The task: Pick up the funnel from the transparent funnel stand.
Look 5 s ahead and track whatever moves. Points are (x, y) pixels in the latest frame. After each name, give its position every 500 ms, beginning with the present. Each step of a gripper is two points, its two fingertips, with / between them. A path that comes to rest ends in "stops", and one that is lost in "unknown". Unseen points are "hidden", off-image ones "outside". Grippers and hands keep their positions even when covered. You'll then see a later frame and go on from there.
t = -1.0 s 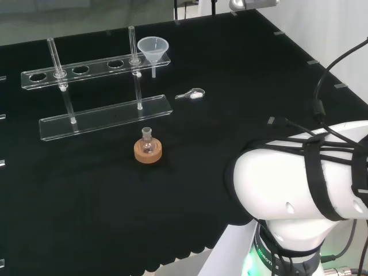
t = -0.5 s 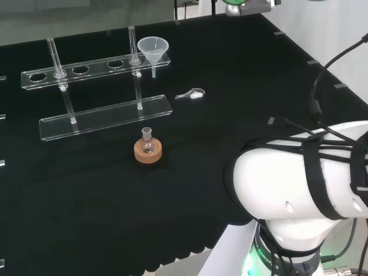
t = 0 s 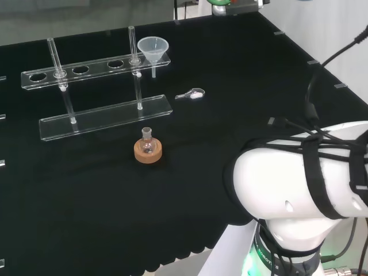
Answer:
robot gripper: outside outside outside outside (133, 31)/(160, 20) (135, 43)/(161, 30) (139, 53)/(163, 39) (141, 58)/(164, 44) (142, 60)/(164, 47) (144, 61)/(163, 48) (145, 61)/(163, 48)

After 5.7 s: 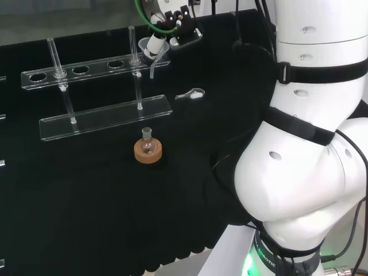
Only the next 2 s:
translucent plastic funnel: (154, 52) (154, 53) (152, 42) (152, 20) (157, 18)
robot gripper: (148, 60)/(163, 48) (144, 59)/(160, 48) (142, 47)/(159, 37) (143, 26)/(159, 15) (147, 26)/(164, 14)

